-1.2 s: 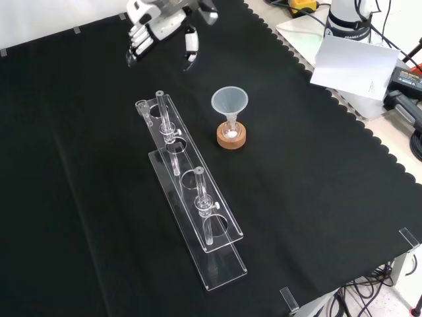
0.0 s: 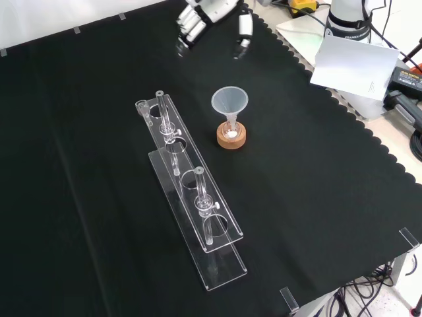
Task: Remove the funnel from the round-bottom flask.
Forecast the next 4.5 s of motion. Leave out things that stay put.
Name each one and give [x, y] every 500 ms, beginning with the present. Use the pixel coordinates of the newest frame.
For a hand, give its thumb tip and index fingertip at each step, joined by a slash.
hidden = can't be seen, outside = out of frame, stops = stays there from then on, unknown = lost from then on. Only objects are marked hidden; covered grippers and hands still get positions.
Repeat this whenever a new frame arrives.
translucent plastic funnel: [230, 104] [230, 104] [230, 104] [230, 104] [230, 104] [230, 104] [230, 104] [231, 102] [234, 97] [235, 90]
white five-fingered robot hand: [235, 58]/[181, 55] [260, 74]/[203, 77] [268, 88]/[209, 95] [269, 97]/[209, 108] [267, 102]/[207, 114] [263, 105]/[206, 117] [260, 106]/[206, 120] [257, 105]/[208, 118] [256, 101]/[213, 109] [254, 94]/[213, 100]

